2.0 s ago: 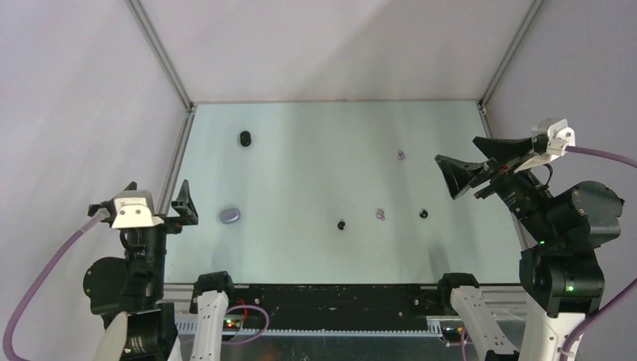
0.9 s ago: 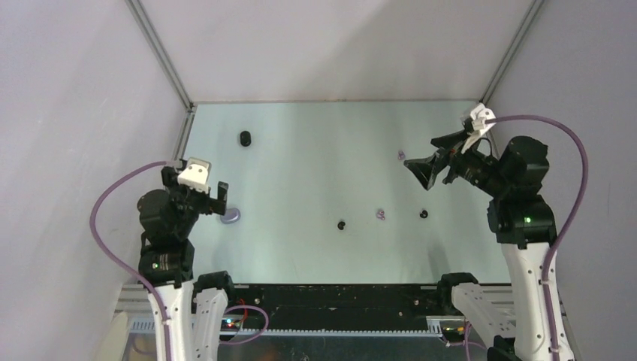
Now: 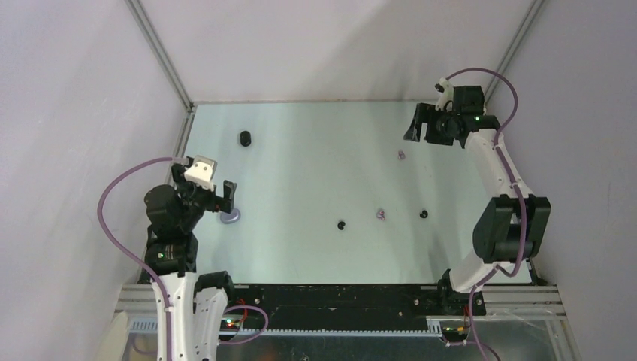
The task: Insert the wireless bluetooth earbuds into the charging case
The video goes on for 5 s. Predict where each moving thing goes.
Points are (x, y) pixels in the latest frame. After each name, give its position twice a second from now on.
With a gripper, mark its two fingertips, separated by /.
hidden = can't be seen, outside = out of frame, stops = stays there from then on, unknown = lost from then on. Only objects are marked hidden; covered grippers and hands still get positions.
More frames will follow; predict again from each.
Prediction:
robot's left gripper: (204, 172)/(235, 183) (196, 176)/(227, 179) (199, 175)/(229, 181) (206, 190)/(233, 201) (213, 201)/(234, 221) (218, 210)/(232, 234) (219, 206)/(233, 228) (213, 154)/(234, 170) (227, 121)/(250, 128) (233, 134)/(255, 135) (237, 138)/(253, 137)
robot's right gripper: (405, 137)/(426, 140) (404, 147)/(424, 151) (404, 148)/(423, 151) (404, 146)/(424, 149) (404, 146)/(424, 149) (404, 147)/(424, 150) (405, 148)/(424, 150) (404, 148)/(424, 151) (402, 151)/(421, 154) (386, 157)/(404, 158) (387, 153)/(406, 153)

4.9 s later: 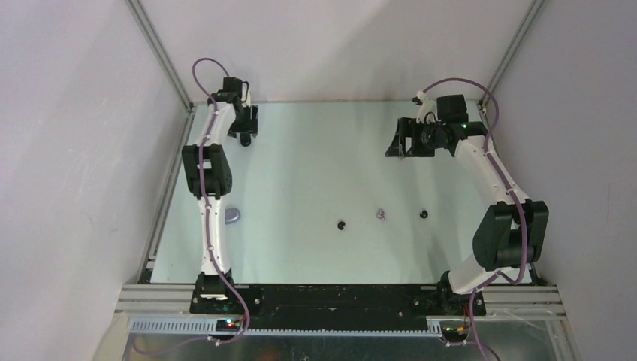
black charging case: (245, 139) (247, 139) (248, 138) (248, 138) (248, 138) (248, 140) (250, 140) (280, 151) (321, 171) (324, 171) (326, 171)
robot's left gripper: (237, 137)/(254, 136) (242, 140)/(256, 141) (243, 141)/(256, 142) (238, 142)/(262, 143) (241, 130)/(259, 132) (242, 137)/(255, 138) (249, 138)/(257, 140) (273, 147)/(281, 149) (310, 165)/(329, 172) (316, 175)/(335, 178) (323, 178)/(338, 178)
robot's right gripper: (387, 154)/(406, 154) (389, 150)/(408, 150) (390, 148)/(409, 148) (390, 148)/(409, 148) (392, 147)/(411, 147) (397, 145)/(416, 145) (398, 144)/(417, 145) (385, 147)/(404, 144) (376, 153)/(394, 151) (365, 159)/(381, 161) (344, 157)/(355, 161)

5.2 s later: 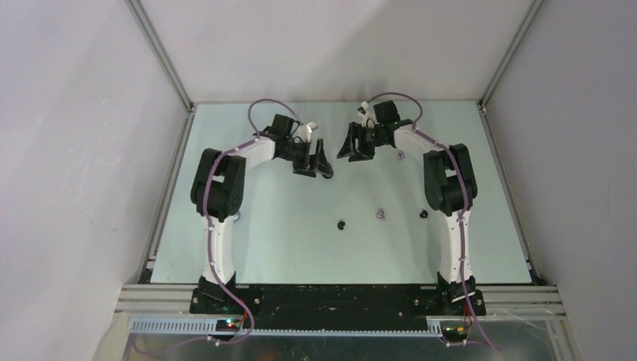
robot's left gripper: (316, 175)/(332, 173) (296, 165)/(311, 161) (294, 165)/(310, 161) (294, 164)/(310, 161) (295, 165)/(310, 161) (294, 167)/(310, 162) (296, 166)/(310, 160) (305, 170)/(314, 163) (324, 169)/(327, 164) (329, 168)/(329, 163) (330, 170)/(332, 162)
robot's right gripper: (338, 157)/(348, 160) (325, 166)/(336, 168) (327, 167)/(335, 168) (325, 166)/(333, 168) (323, 167)/(330, 169) (320, 170)/(323, 171) (320, 173)/(323, 173) (321, 163)/(324, 163) (326, 162)/(329, 162) stops

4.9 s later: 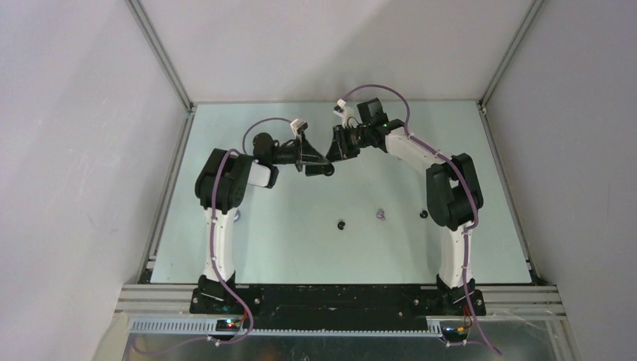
robot's left gripper: (331, 170)/(329, 161) (324, 176)/(331, 173) (328, 182)/(332, 179) (330, 179)/(333, 176) (330, 177)/(332, 176) (333, 179)/(334, 178) (333, 178)/(333, 178) (329, 187)/(328, 187) (331, 191)/(332, 191) (335, 181)/(336, 181) (333, 181)/(333, 182)
robot's right gripper: (326, 161)/(328, 160) (328, 159)/(330, 158) (326, 162)/(329, 161) (326, 166)/(328, 165) (326, 165)/(328, 164) (328, 163)/(334, 161) (337, 161)/(344, 158) (336, 165)/(345, 162) (332, 167)/(342, 163) (333, 172)/(343, 167) (339, 168)/(349, 164)

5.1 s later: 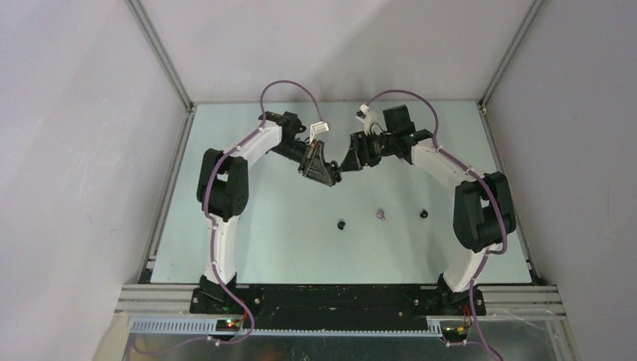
black charging case: (333, 173) (330, 182) (326, 185) (323, 167) (326, 182) (330, 184) (334, 184) (336, 185) stops
robot's left gripper: (333, 183)/(332, 184) (331, 190)/(330, 191) (332, 191)/(334, 192) (326, 169)/(327, 174) (332, 184)/(333, 189) (338, 190)/(339, 196) (339, 191)/(339, 197) (340, 193)/(340, 199) (340, 194)/(340, 199) stops
robot's right gripper: (341, 168)/(352, 164) (356, 158)/(369, 152) (342, 166)/(356, 159) (345, 172)/(357, 153) (338, 197)/(347, 173) (336, 187)/(348, 165) (343, 179)/(358, 157) (354, 173)/(370, 150) (403, 176)/(422, 166) (434, 209)/(445, 207) (430, 218)/(437, 217)

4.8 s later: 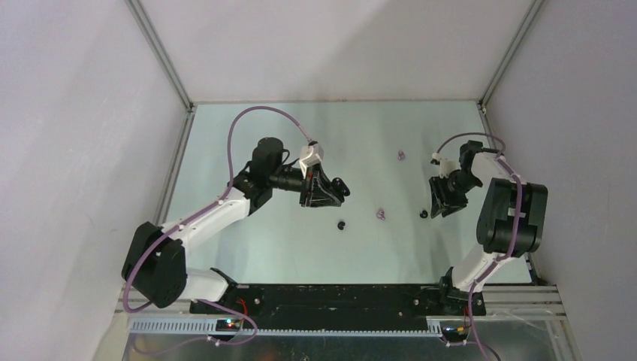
black charging case: (339, 188) (339, 188) (339, 189) (339, 190) (339, 190) (339, 191) (340, 195) (340, 202) stops
black earbud: (424, 213) (424, 213) (423, 213) (418, 206) (416, 202) (414, 202) (405, 180) (380, 182) (361, 195) (347, 207) (344, 209)
robot's left gripper: (342, 197)/(342, 203) (342, 197)/(342, 203) (341, 199)/(341, 204) (341, 199)/(341, 205) (341, 199)/(341, 205) (341, 200)/(341, 206) (342, 203)/(341, 209) (341, 211)/(340, 217) stops
robot's right gripper: (432, 216)/(442, 215) (428, 216)/(433, 215) (426, 216)/(428, 215) (421, 205)/(424, 205) (417, 202)/(421, 202) (416, 202)/(417, 202) (412, 178)/(412, 178) (385, 178)/(385, 177) (353, 203)/(353, 202) (348, 207)/(348, 207) (346, 210)/(346, 209)

